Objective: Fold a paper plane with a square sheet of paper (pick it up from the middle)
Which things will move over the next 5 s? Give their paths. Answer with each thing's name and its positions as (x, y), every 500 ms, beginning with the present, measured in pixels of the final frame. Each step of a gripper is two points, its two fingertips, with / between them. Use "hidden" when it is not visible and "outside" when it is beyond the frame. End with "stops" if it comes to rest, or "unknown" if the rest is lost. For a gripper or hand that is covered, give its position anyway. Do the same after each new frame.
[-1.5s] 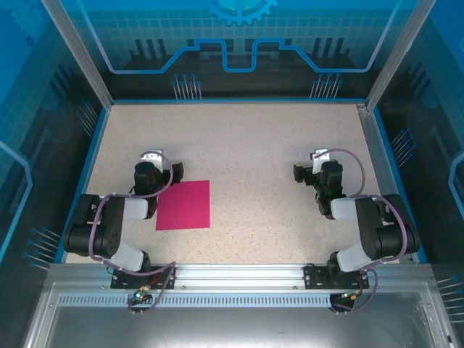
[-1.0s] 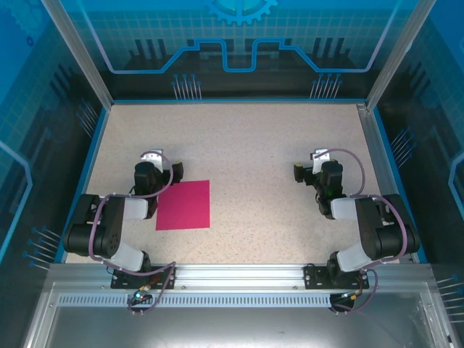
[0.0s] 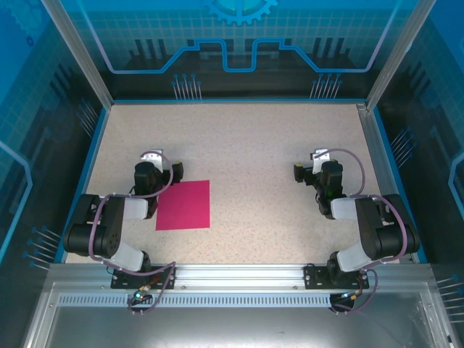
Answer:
pink square sheet of paper: (183, 205) (183, 205) (183, 205) (183, 205) (193, 203) (216, 198) (237, 193) (246, 194) (247, 197) stops
robot's left gripper: (153, 163)/(177, 163) (153, 163)/(177, 163) (143, 154)/(168, 151) (142, 158)/(165, 148) (140, 172)/(162, 159) (156, 176)/(174, 165) (167, 176)/(184, 166) (167, 173)/(184, 162) (176, 175)/(192, 165) (182, 175)/(198, 167) (185, 177)/(201, 169)
robot's right gripper: (300, 164)/(324, 161) (298, 164)/(323, 160) (285, 142)/(308, 140) (205, 185)/(222, 180) (181, 210)/(197, 204) (228, 198)/(244, 195) (241, 195)/(262, 185) (227, 205)/(246, 197) (235, 209)/(257, 200) (242, 193)/(264, 189) (235, 200)/(257, 193)

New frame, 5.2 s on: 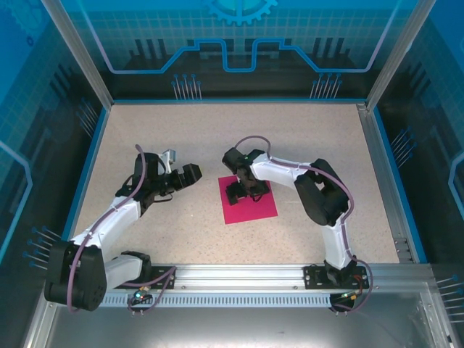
pink square sheet of paper: (247, 197) (247, 197) (247, 197) (246, 196) (243, 191) (240, 187) (240, 187) (252, 199) (254, 199) stops
robot's left gripper: (184, 180)/(201, 172) (184, 180)/(201, 173) (184, 181)/(201, 174) (184, 182)/(201, 175) (184, 183)/(201, 176) (184, 184)/(201, 176) (192, 185)/(209, 179) (219, 197)/(236, 194) (243, 199)/(252, 196) (255, 193)/(256, 193) (254, 200)/(256, 199)
robot's right gripper: (236, 202)/(258, 195) (234, 198)/(257, 191) (234, 200)/(256, 194) (237, 199)/(253, 195) (239, 198)/(248, 196) (238, 192)/(244, 191) (244, 188)/(251, 190) (257, 196)/(269, 201) (257, 198)/(270, 203) (263, 197)/(277, 204) (265, 200)/(280, 205)

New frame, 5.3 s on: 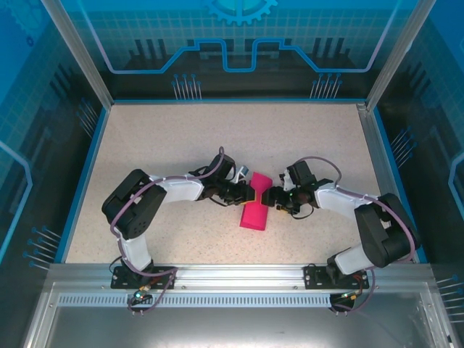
robot's left gripper: (253, 201)/(256, 200) (250, 202)/(256, 200) (240, 194)/(250, 192) (231, 189)/(243, 187) (229, 188)/(242, 186) (229, 188)/(242, 187) (229, 189)/(241, 187) (231, 191)/(240, 190) (244, 196)/(244, 196) (251, 199)/(252, 199) (250, 204)/(251, 204)

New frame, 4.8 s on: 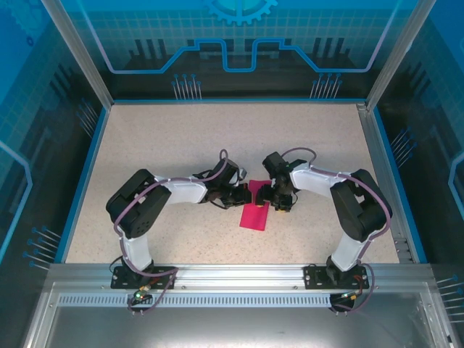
robot's right gripper: (261, 206)/(277, 210) (260, 205)/(277, 209) (262, 193)/(265, 194) (262, 208)/(264, 209) (262, 208)/(264, 209) (262, 214)/(263, 215) (257, 214)/(259, 215) (261, 222)/(263, 223) (259, 228)/(261, 228) stops

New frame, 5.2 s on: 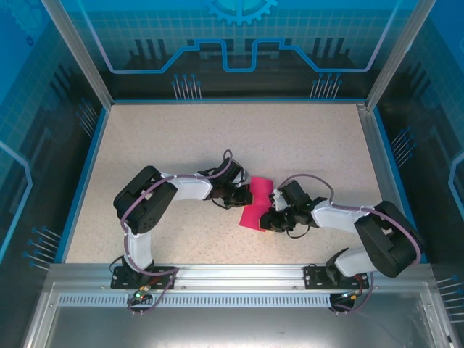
robot's right gripper: (260, 226)/(262, 227) (263, 205)/(265, 206) (263, 206)/(265, 207) (262, 197)/(264, 198) (264, 197)/(266, 198) (267, 188)/(269, 189) (269, 186)/(272, 187) stops

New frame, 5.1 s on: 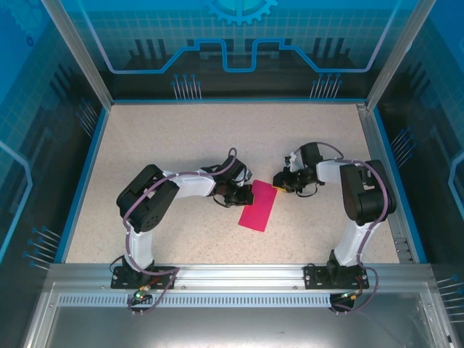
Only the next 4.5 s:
robot's left gripper: (251, 204)/(251, 204) (251, 204)/(251, 204) (251, 204)/(251, 204) (251, 204)/(251, 204) (251, 204)/(251, 204) (251, 204)/(251, 204) (251, 204)/(251, 204) (251, 204)/(251, 204) (246, 205)/(251, 204) (240, 196)/(249, 193)
robot's right gripper: (272, 185)/(274, 187) (272, 184)/(274, 185) (273, 183)/(275, 184) (266, 208)/(268, 209) (263, 211)/(266, 212) (257, 219)/(261, 220) (259, 219)/(262, 220) (259, 230)/(263, 231) (272, 215)/(279, 216) (268, 209)/(272, 211)

